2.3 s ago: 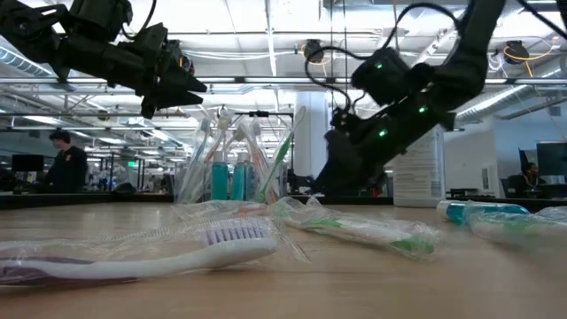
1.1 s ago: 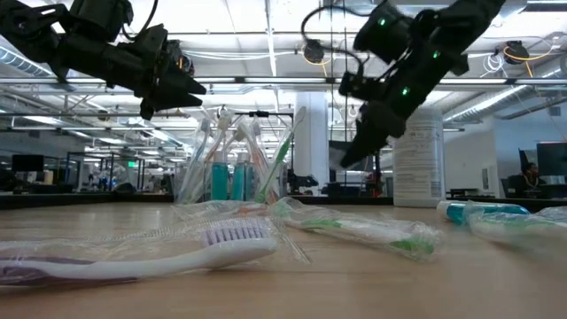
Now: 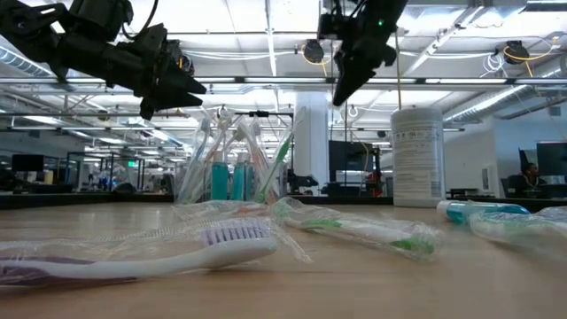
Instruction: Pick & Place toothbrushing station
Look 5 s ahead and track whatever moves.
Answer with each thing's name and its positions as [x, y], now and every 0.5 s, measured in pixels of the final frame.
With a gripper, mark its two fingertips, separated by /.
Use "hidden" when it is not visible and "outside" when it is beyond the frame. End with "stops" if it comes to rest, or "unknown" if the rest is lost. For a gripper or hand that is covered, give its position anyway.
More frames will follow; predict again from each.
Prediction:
robot's left gripper: [203, 102]/[206, 91] [203, 102]/[206, 91] [203, 102]/[206, 91] [203, 102]/[206, 91] [203, 102]/[206, 91] [204, 100]/[207, 89] [224, 72]/[220, 64] [251, 79]/[249, 73] [251, 80]/[250, 77] stops
robot's right gripper: [337, 104]/[337, 104] [331, 111]/[331, 111] [328, 120]/[328, 120] [324, 117]/[324, 117] [312, 110]/[312, 110] [270, 70]/[270, 70] [269, 96]/[269, 96] [267, 94]/[267, 94] [266, 93]/[266, 93] [272, 102]/[274, 102] [300, 117]/[301, 117]

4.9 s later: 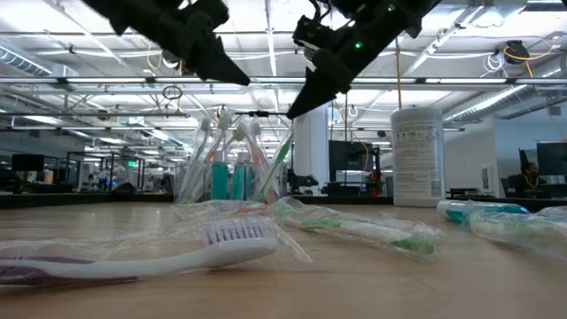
robot's left gripper: [249, 84]/[249, 84] [261, 124]/[261, 124] [253, 158]/[253, 158] [257, 155]/[257, 155] [256, 156]/[256, 156] [256, 157]/[256, 157] [257, 156]/[257, 156] [252, 146]/[249, 147] [220, 116]/[215, 112] [224, 140]/[219, 131] [233, 147]/[210, 157]
robot's right gripper: [291, 117]/[293, 116] [336, 127]/[336, 127] [368, 135]/[366, 135] [368, 134]/[366, 135] [363, 132]/[361, 132] [359, 130]/[357, 130] stops

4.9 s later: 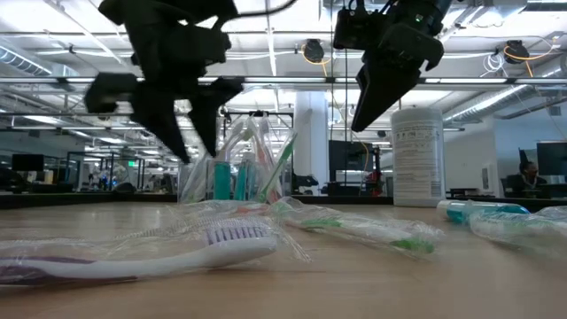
orange wrapped toothbrush: [227, 211] [227, 211] [227, 211] [226, 189] [225, 134] [224, 82] [222, 52] [222, 93] [206, 142] [200, 149] [198, 149]
robot's left gripper: [215, 157]/[190, 163] [232, 140]/[201, 153] [242, 189]/[211, 203] [231, 218]/[209, 226] [224, 202]/[222, 203] [229, 61]/[228, 62] [232, 35]/[232, 35] [235, 69]/[235, 67] [211, 125]/[212, 123] [206, 134]/[207, 132] [205, 138]/[207, 136]

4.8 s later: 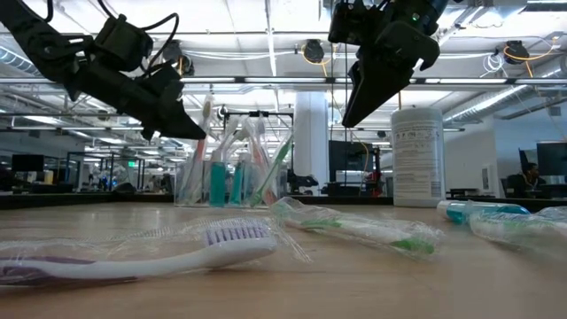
purple wrapped toothbrush: [133, 258] [133, 258] [133, 258] [133, 258] [133, 258] [133, 258] [133, 258] [138, 258] [150, 209] [164, 126] [179, 44]
robot's left gripper: [205, 137]/[206, 136] [205, 134]/[210, 130] [192, 114]/[197, 110] [192, 56]/[185, 39] [183, 38]/[164, 4] [158, 68]/outside [178, 133]/[155, 94] [158, 244]/[119, 223] [139, 286]/[122, 288] [197, 96]/[196, 96] outside
robot's right gripper: [350, 124]/[347, 125] [350, 124]/[346, 124] [346, 122]/[343, 122] [346, 122]/[343, 122] [322, 105]/[321, 107] [305, 90]/[305, 93] [295, 79]/[296, 82] [305, 103]/[305, 106] [309, 111]/[308, 114] [298, 97]/[297, 98] [266, 29]/[266, 36]

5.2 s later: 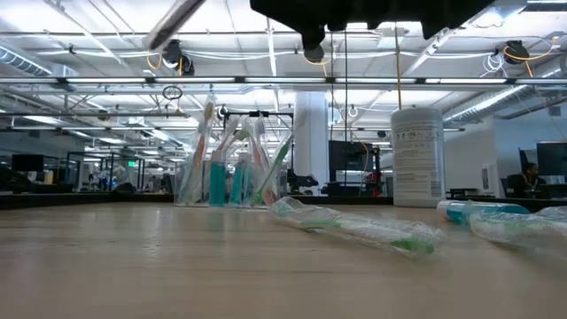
purple wrapped toothbrush: [184, 11] [206, 19] [213, 27] [219, 34] [232, 57] [253, 100] [270, 138] [267, 146] [268, 148] [268, 152] [268, 152]
robot's left gripper: outside outside outside outside [242, 20]/[243, 9] [238, 46]/[241, 36] [237, 54]/[239, 48] stops
robot's right gripper: outside/[253, 6] outside outside outside [257, 7]/[257, 7] [274, 55]/[275, 55] [266, 108]/[267, 108] [265, 115]/[266, 116] [263, 102]/[267, 105] [259, 58]/[264, 61] [275, 108]/[279, 109]

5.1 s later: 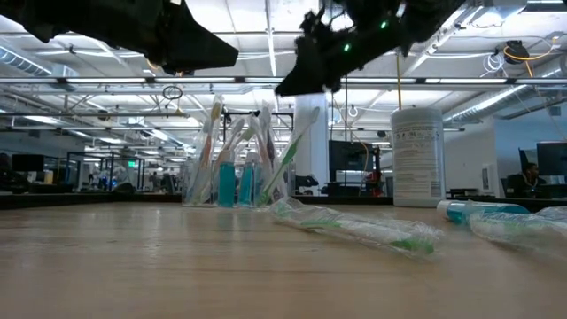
small blue mouthwash bottle: [484, 214] [484, 214] [484, 214] [492, 214] [502, 215] stops
teal wrapped toothbrush: [551, 220] [551, 220] [551, 220] [551, 220] [551, 220] [551, 221] [551, 223] [551, 223] [522, 215] [486, 212] [480, 217]
green and white wrapped toothbrush: [526, 233] [526, 233] [526, 233] [526, 233] [526, 233] [526, 233] [526, 233] [526, 233] [516, 241] [501, 250] [497, 252]
robot's right gripper: [278, 93]/[282, 94] [382, 87]/[384, 94] [480, 132]/[466, 139] [443, 184]/[444, 186] [452, 194]/[455, 197] [493, 187]/[485, 194] [553, 188]/[524, 192] outside outside [432, 72]/[431, 72] [471, 69]/[463, 73]

